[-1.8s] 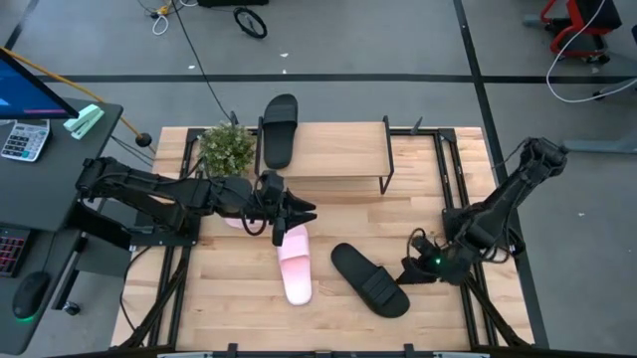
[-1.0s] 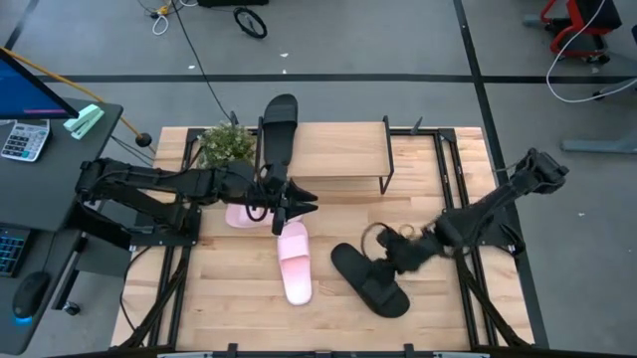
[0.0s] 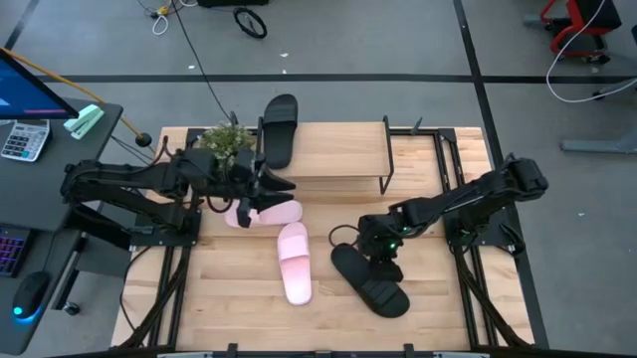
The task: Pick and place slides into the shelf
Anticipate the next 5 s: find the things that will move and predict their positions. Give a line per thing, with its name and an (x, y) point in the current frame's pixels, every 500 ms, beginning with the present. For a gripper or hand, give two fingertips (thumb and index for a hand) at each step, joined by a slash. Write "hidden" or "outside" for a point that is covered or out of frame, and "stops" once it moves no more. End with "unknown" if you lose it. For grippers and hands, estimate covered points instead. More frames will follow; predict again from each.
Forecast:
black slide sandal: (370, 280) (370, 280) (370, 280) (371, 282) (374, 281) (370, 252) (354, 180) (344, 129) (320, 110) (308, 109) (308, 110)
robot's left gripper: (296, 187)/(294, 197) (296, 187)/(294, 197) (294, 188)/(292, 198) (293, 190)/(292, 200) (293, 192)/(292, 201) (290, 189)/(288, 198) (279, 168)/(278, 178) (278, 156)/(279, 165) (276, 128)/(282, 137) (272, 118)/(279, 124) (276, 109)/(285, 118)
robot's right gripper: (372, 282)/(369, 271) (368, 293)/(363, 283) (368, 296)/(361, 285) (380, 299)/(372, 290) (376, 297)/(376, 296) (367, 270)/(366, 269) (339, 178)/(339, 178) (342, 115)/(342, 115) (324, 93)/(324, 93) (311, 94)/(311, 95) (310, 95)/(310, 96)

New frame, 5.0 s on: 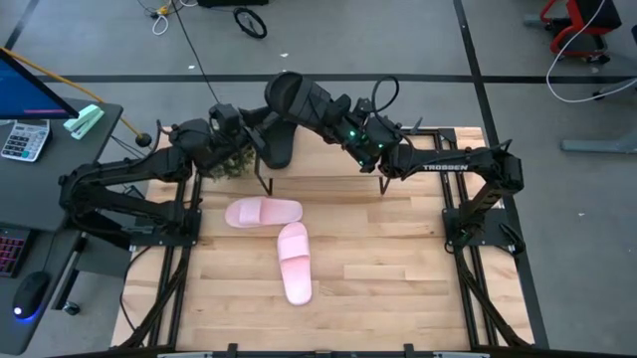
black slide sandal: (309, 109) (303, 112) (301, 113) (300, 114) (299, 114) (297, 115) (291, 127) (286, 139) (283, 148) (291, 156) (293, 159)
robot's left gripper: (276, 109)/(285, 118) (277, 104)/(287, 109) (282, 103)/(285, 105) (280, 100)/(284, 102) (275, 95)/(279, 97) (275, 90)/(277, 91) (268, 86)/(269, 87) (274, 103)/(273, 104) (277, 109)/(277, 110) (291, 118)/(291, 120) (292, 118)/(291, 119)
robot's right gripper: (310, 96)/(310, 96) (305, 100)/(305, 101) (301, 105)/(301, 106) (294, 113)/(294, 115) (298, 127)/(301, 130) (320, 147)/(324, 145) (326, 150)/(331, 144) (323, 150)/(327, 142) (317, 142)/(320, 137) (320, 117)/(321, 110) (304, 121)/(305, 114)

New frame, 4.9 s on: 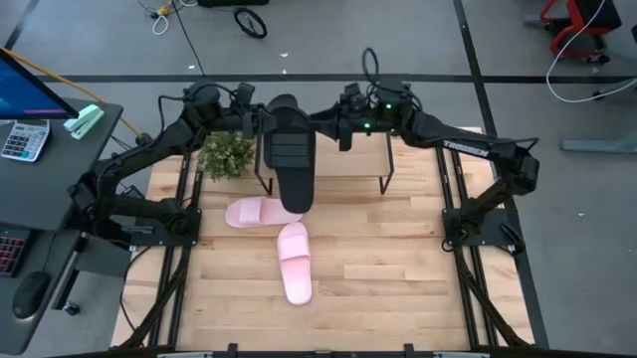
black slide sandal: (293, 159) (293, 158) (294, 157) (294, 156) (293, 155) (292, 153) (293, 151) (294, 150) (297, 145) (307, 129) (315, 125)
robot's left gripper: (292, 118)/(291, 119) (291, 118)/(291, 119) (292, 116)/(291, 118) (291, 116)/(291, 118) (291, 116)/(291, 117) (290, 112)/(290, 114) (290, 111)/(290, 114) (288, 103)/(286, 107) (272, 75)/(270, 79) (269, 78)/(265, 84) (271, 82)/(267, 88)
robot's right gripper: (308, 123)/(309, 116) (288, 121)/(289, 115) (288, 116)/(289, 114) (288, 116)/(289, 112) (295, 114)/(296, 110) (297, 117)/(298, 114) (297, 116)/(298, 113) (299, 112)/(300, 110) (301, 108)/(302, 106) (316, 88)/(317, 87) (330, 77)/(331, 78)

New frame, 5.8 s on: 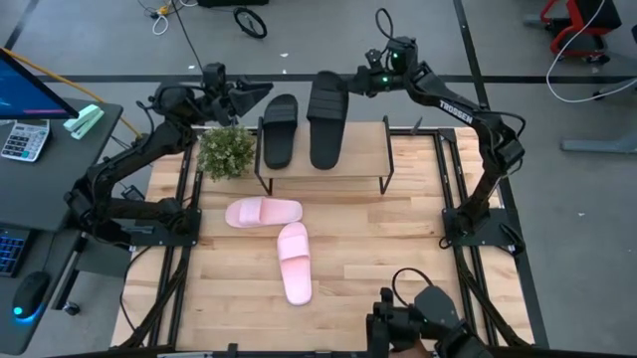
black slide sandal: (327, 119) (317, 120) (313, 114) (315, 124) (314, 125) (312, 130) (313, 134) stops
human hand: (389, 352)/(395, 340) (368, 345)/(378, 331) (358, 322)/(369, 310) (358, 323)/(369, 311) (352, 323)/(364, 312) (348, 327)/(359, 316) (347, 330)/(359, 318) (347, 331)/(359, 318) stops
robot's right gripper: (336, 85)/(337, 85) (325, 86)/(326, 88) (320, 82)/(321, 84) (322, 91)/(323, 92) (320, 96)/(321, 97) (317, 102)/(318, 103) (318, 106)/(320, 108) stops

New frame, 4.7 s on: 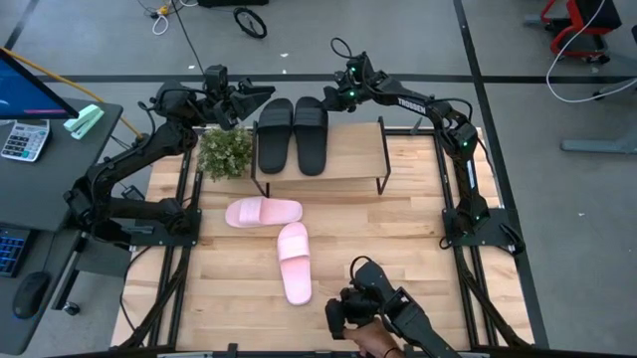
human hand: (343, 332)/(356, 319) (342, 333)/(355, 319) (340, 332)/(354, 319) (339, 333)/(353, 320) (338, 334)/(352, 320) (337, 334)/(354, 320) (337, 335)/(355, 319) (337, 335)/(356, 319) (355, 334)/(373, 317) (366, 333)/(383, 316) outside
robot's right gripper: (315, 107)/(318, 108) (314, 107)/(317, 108) (314, 106)/(317, 107) (313, 107)/(316, 108) (313, 107)/(316, 108) (312, 107)/(316, 109) (311, 107)/(317, 109) (311, 106)/(318, 109) (317, 97)/(324, 100) (345, 92)/(353, 91) (374, 112)/(380, 108)

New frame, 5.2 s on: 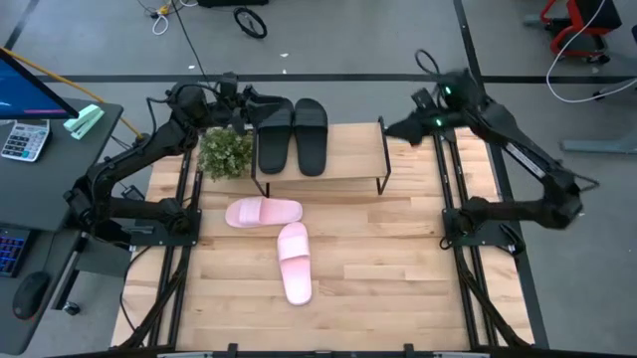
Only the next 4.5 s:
robot's left gripper: (283, 99)/(282, 105) (293, 118)/(292, 124) (285, 152)/(285, 153) (249, 179)/(249, 179) (248, 198)/(248, 198) (244, 206)/(244, 207) (233, 206)/(234, 206) (233, 205)/(240, 206) (237, 206)/(247, 208) (239, 208)/(249, 210)
robot's right gripper: (383, 132)/(387, 128) (386, 177)/(387, 170) (374, 182)/(374, 182) (366, 197)/(366, 197) (349, 217)/(349, 217) (348, 225)/(348, 224) stops

